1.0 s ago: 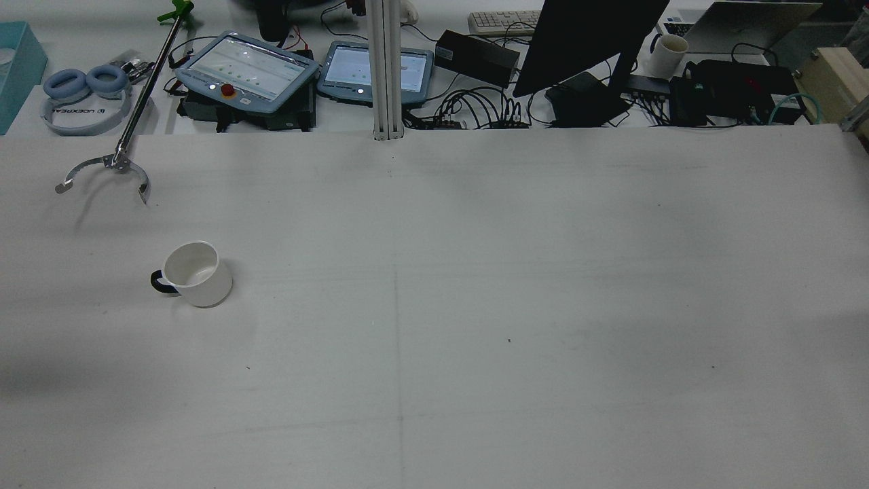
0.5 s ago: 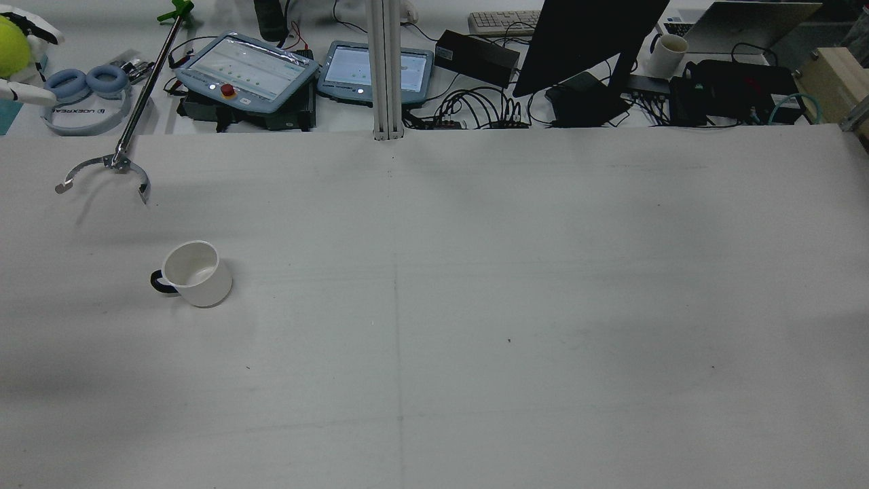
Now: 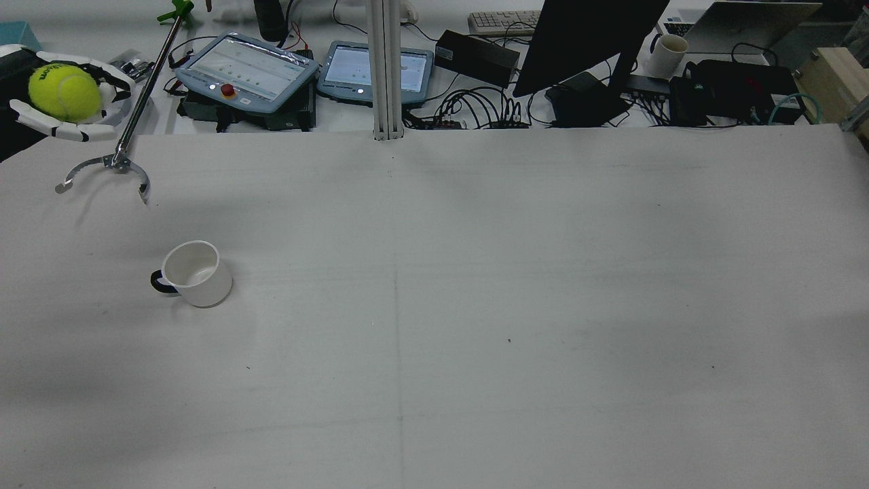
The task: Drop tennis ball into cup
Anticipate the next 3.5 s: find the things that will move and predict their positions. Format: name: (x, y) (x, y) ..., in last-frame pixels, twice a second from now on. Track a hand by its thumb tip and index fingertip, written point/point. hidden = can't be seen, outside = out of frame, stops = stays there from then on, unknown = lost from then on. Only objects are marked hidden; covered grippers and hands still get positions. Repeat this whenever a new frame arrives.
yellow tennis ball: (65, 94) (91, 118) (113, 137) (120, 145) (124, 151) (148, 184) (196, 273) (198, 278)
robot hand: (114, 132)/(130, 88) (135, 152)/(154, 114) (155, 169)/(175, 132) (159, 182)/(181, 124) (159, 193)/(182, 112) (149, 205)/(181, 106) (153, 196)/(176, 97) (151, 189)/(174, 88)

